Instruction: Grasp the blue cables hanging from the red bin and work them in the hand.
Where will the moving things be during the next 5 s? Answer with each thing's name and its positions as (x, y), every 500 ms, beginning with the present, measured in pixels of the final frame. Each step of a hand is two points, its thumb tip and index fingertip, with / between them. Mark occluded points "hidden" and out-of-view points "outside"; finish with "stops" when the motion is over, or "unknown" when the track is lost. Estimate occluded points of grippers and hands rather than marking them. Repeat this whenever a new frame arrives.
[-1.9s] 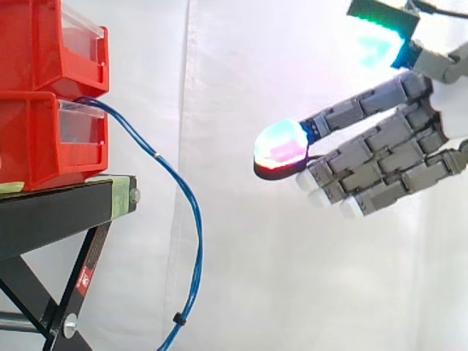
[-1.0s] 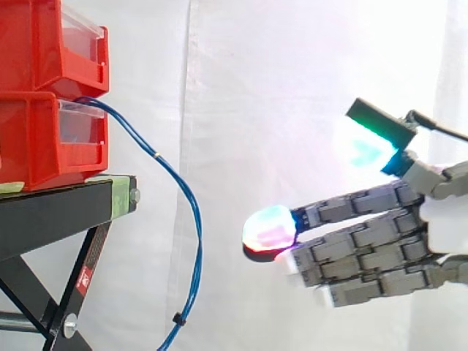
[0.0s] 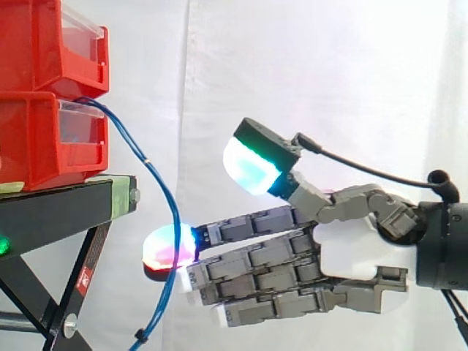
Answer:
blue cable bundle: (175, 215) (205, 217) (235, 219) (248, 214) (257, 207) (263, 195) (268, 179) (276, 149) (280, 131) (281, 128) (282, 126)
grey five-fingered robot hand: (236, 162)/(155, 249) (216, 156)/(135, 250) (196, 150)/(114, 252) (186, 129)/(113, 234) (178, 104)/(116, 210) (165, 75)/(116, 178) (166, 64)/(129, 153) (183, 44)/(154, 114) (191, 34)/(172, 87) (193, 40)/(184, 79) (196, 41)/(192, 74)

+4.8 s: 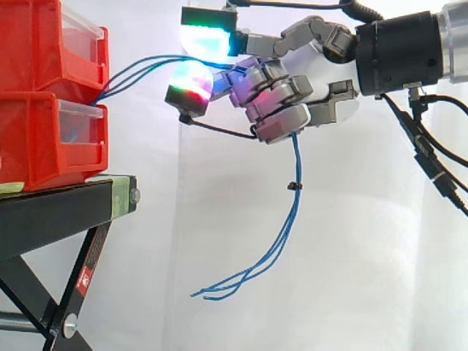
grey five-fingered robot hand: (195, 44)/(191, 74) (198, 37)/(194, 73) (201, 31)/(198, 72) (199, 33)/(203, 72) (201, 45)/(209, 75) (202, 46)/(213, 75) (202, 48)/(212, 76) (201, 49)/(212, 77) (201, 50)/(212, 78) (202, 48)/(215, 78) (201, 51)/(211, 79)

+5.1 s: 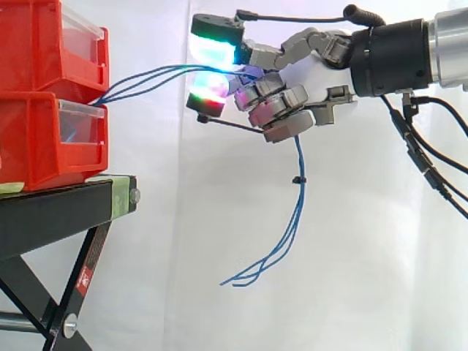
blue cable bundle: (287, 125) (286, 126) (285, 127) (286, 127) (284, 131) (284, 131) (286, 130) (287, 128) (288, 120) (289, 114) (290, 109)
grey five-fingered robot hand: (201, 52)/(210, 80) (199, 58)/(209, 83) (199, 64)/(208, 87) (199, 68)/(208, 89) (200, 80)/(195, 99) (202, 85)/(192, 100) (207, 93)/(189, 98) (213, 96)/(187, 93) (220, 83)/(189, 77) (225, 75)/(188, 58) (227, 62)/(187, 43)

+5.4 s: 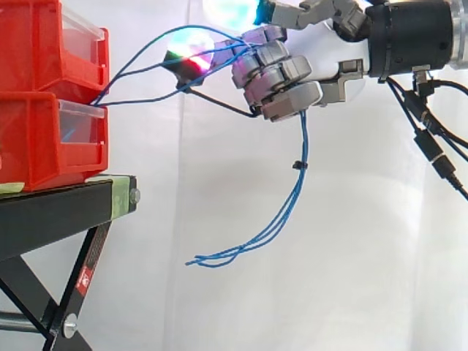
grey five-fingered robot hand: (217, 10)/(189, 42) (217, 5)/(197, 35) (215, 9)/(207, 28) stops

